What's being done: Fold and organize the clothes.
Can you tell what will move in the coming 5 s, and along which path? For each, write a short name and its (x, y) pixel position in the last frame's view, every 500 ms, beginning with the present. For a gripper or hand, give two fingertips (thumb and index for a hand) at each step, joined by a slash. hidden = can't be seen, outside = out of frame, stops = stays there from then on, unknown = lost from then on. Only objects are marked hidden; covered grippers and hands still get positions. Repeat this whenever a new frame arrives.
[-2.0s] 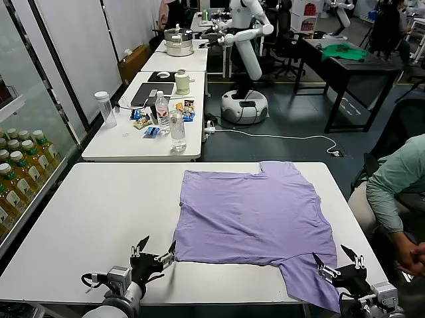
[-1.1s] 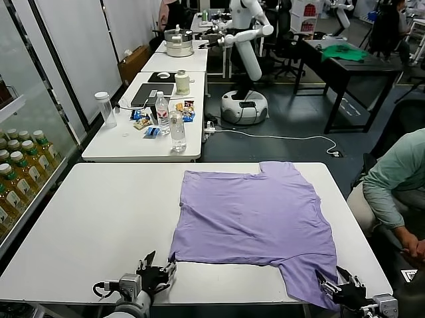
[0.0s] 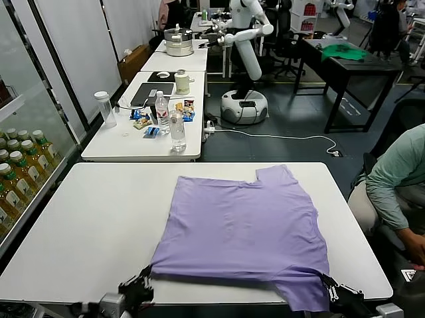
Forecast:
purple T-shirt: (248, 233) (238, 233) (239, 225) (239, 221) (239, 221) (239, 221) (235, 226) (229, 236) (227, 242) stops
human hand on the left: (424, 244)/(423, 264) (422, 246)/(413, 271) (423, 243)/(413, 268) (423, 242)/(414, 265) (422, 242)/(417, 261) (421, 242)/(419, 258) (421, 242)/(417, 257) (420, 242)/(412, 257) (421, 242)/(415, 258) stops
human hand on the right: outside (418, 231)/(418, 252) outside outside outside (414, 242)/(399, 250) (416, 242)/(399, 252) stops
robot's left gripper: (143, 274)/(144, 274) (140, 260)/(142, 260) (145, 236)/(147, 236) (147, 222)/(153, 222) (135, 228)/(157, 229) (140, 246)/(161, 248) (148, 250)/(154, 250) (130, 269)/(131, 269) (113, 258)/(129, 260) (117, 218)/(144, 221) (130, 200)/(153, 203)
robot's right gripper: (320, 278)/(318, 279) (315, 257)/(313, 257) (311, 240)/(309, 240) (312, 228)/(301, 230) (325, 237)/(299, 240) (320, 251)/(300, 253) (309, 253)/(305, 253) (304, 267)/(301, 268) (312, 249)/(295, 252) (294, 196)/(270, 198) (282, 177)/(260, 178)

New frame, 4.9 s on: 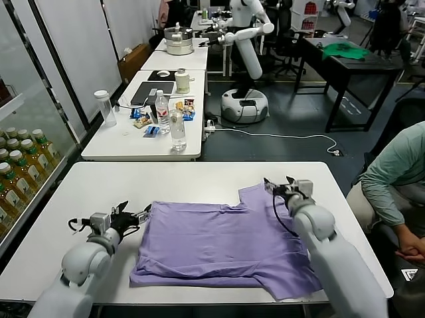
purple T-shirt: (227, 244) (227, 244) (227, 244) (226, 242) (224, 244) (222, 249) (221, 255) (220, 256) (220, 256) (214, 255) (179, 252)
human hand on the left: (421, 242)/(418, 257) (413, 239)/(410, 253) (407, 242)/(389, 253) (413, 238)/(392, 248) (415, 237)/(396, 246) (418, 236)/(403, 248) (423, 233)/(419, 251) (424, 229)/(423, 248) (424, 229)/(424, 247) (424, 232)/(423, 251) (423, 235)/(421, 253)
human hand on the right: (419, 242)/(398, 254) (405, 242)/(392, 251) (395, 248)/(390, 262) (391, 245)/(391, 258) (393, 244)/(393, 255) (401, 244)/(398, 255) (418, 247)/(412, 256) (421, 244)/(414, 250) outside outside outside
robot's left gripper: (128, 202)/(151, 204) (138, 199)/(159, 203) (144, 201)/(159, 204) (152, 202)/(155, 203) (147, 205)/(148, 206) (145, 223)/(146, 223) (142, 237)/(144, 238) (128, 235)/(144, 238) (124, 249)/(150, 247) (129, 254)/(149, 252) (138, 250)/(141, 249)
robot's right gripper: (283, 176)/(262, 177) (280, 184)/(259, 184) (273, 189)/(259, 189) (266, 187)/(264, 187) (273, 190)/(272, 190) (283, 210)/(281, 210) (288, 229)/(286, 229) (300, 234)/(282, 237) (303, 237)/(276, 241) (301, 239)/(275, 243) (300, 239)/(273, 243)

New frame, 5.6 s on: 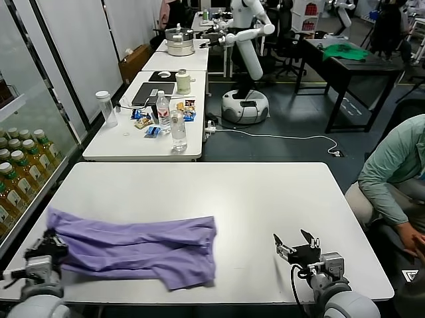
purple T-shirt: (137, 249) (148, 249) (167, 251) (167, 252) (167, 252) (169, 252) (89, 242) (132, 242) (156, 247) (159, 248) (159, 248)
human hand on the left: (422, 237)/(418, 255) (421, 236)/(421, 254) (419, 235)/(422, 254) (420, 237)/(422, 258) (420, 237)/(421, 258) (418, 237)/(416, 257) (417, 235)/(413, 254) (416, 235)/(412, 254) (414, 235)/(412, 255) (412, 234)/(411, 253) (408, 232)/(406, 248)
human hand on the right: (418, 238)/(408, 252) (419, 233)/(407, 250) (415, 230)/(405, 248) (417, 231)/(413, 252) (417, 231)/(413, 252) (416, 231)/(412, 254) (414, 233)/(410, 254) (412, 231)/(407, 254) (411, 231)/(401, 262) (410, 230)/(399, 258) (406, 227)/(398, 252)
robot's left gripper: (47, 227)/(50, 226) (135, 219)/(137, 219) (180, 217)/(193, 218) (113, 232)/(142, 233) (115, 247)/(137, 244) (128, 247)/(135, 245) (59, 217)/(61, 217) (139, 214)/(142, 214) (180, 200)/(200, 204) (79, 191)/(113, 193) (59, 192)/(95, 192)
robot's right gripper: (301, 231)/(274, 236) (304, 232)/(277, 236) (300, 233)/(273, 237) (299, 233)/(272, 237) (299, 232)/(273, 237) (300, 232)/(273, 237) (300, 231)/(273, 236) (302, 233)/(274, 238) (298, 230)/(271, 235) (242, 232)/(216, 238) (213, 250)/(190, 254)

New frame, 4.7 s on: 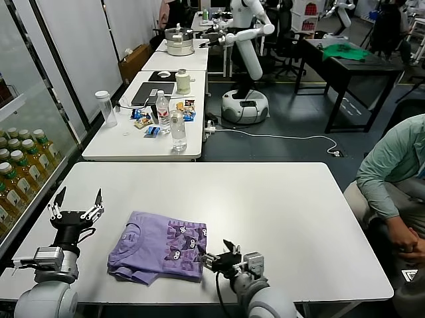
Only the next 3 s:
purple T-shirt: (159, 248) (160, 248) (161, 247) (207, 238) (226, 235) stops
human hand on the left: (412, 233)/(410, 252) (408, 232)/(405, 249) (406, 232)/(402, 249) (405, 232)/(401, 250) (404, 231)/(399, 248) (402, 228)/(396, 244) (400, 226)/(393, 241)
human hand on the right: (410, 229)/(399, 255) (405, 227)/(396, 252) (404, 227)/(390, 251) (403, 228)/(389, 253) (401, 227)/(388, 251) (400, 224)/(389, 248) (398, 222)/(390, 245)
robot's left gripper: (65, 191)/(100, 192) (57, 193)/(93, 193) (59, 194)/(94, 195) (69, 195)/(103, 196) (88, 199)/(119, 200) (100, 200)/(130, 202) (103, 197)/(134, 200)
robot's right gripper: (223, 242)/(198, 248) (209, 249)/(191, 252) (202, 245)/(199, 245) (241, 225)/(239, 225) (281, 213)/(269, 215) (313, 197)/(286, 205) (325, 187)/(298, 194)

